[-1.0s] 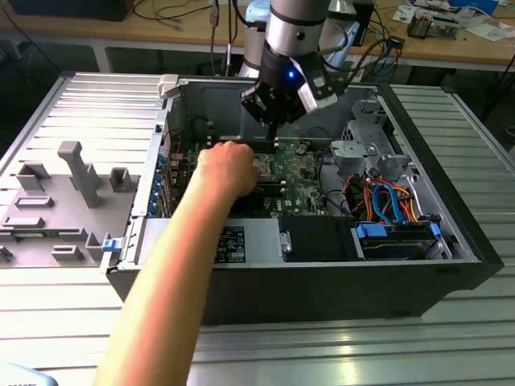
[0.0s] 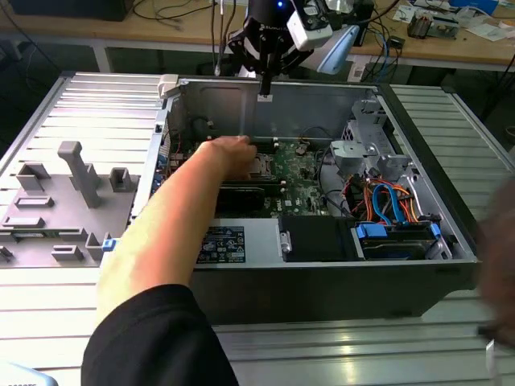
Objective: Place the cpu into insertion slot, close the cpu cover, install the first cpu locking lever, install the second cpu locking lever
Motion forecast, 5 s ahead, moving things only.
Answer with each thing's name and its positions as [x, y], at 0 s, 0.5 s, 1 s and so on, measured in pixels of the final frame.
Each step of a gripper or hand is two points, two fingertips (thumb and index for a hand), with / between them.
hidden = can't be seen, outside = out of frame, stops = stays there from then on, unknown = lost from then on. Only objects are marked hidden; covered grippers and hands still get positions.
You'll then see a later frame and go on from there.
square silver CPU: [251, 166] [253, 157] [255, 149] [256, 140] [258, 132] [262, 126] [265, 119] [266, 109] [265, 100] [263, 90] [263, 89]
metal CPU socket cover: [253, 165] [259, 163] [266, 161] [273, 159] [279, 157] stops
human hand: [249, 174]/[256, 154] [250, 166]/[255, 142] [251, 158]/[254, 130] [253, 150]/[254, 118] [254, 142]/[253, 106] [257, 133]/[258, 101] [260, 124]/[264, 98] [267, 119]/[261, 95] [270, 111]/[260, 90] [270, 100]/[261, 83] outside
gripper: [264, 93]/[264, 93] [264, 93]/[264, 93] [264, 93]/[264, 93] [264, 93]/[264, 93] [264, 93]/[264, 93] [264, 93]/[264, 93] [265, 93]/[263, 93] [273, 93]/[256, 92] [281, 91]/[248, 90] stops

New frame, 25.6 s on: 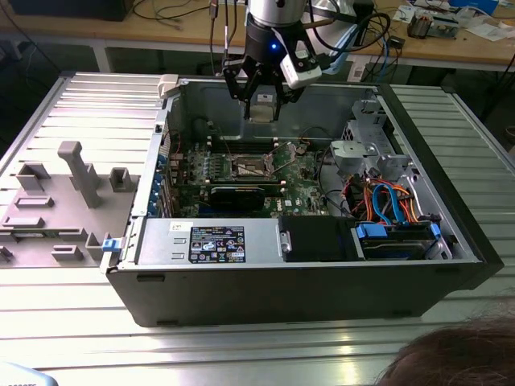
square silver CPU: [262, 114] [261, 118] [260, 120] [260, 121] [259, 123] [259, 124] [259, 125] stops
gripper: [273, 118]/[249, 116] [272, 124]/[248, 122] [272, 124]/[248, 123] [272, 125]/[248, 124] [270, 127]/[247, 126] [270, 128]/[246, 128] stops

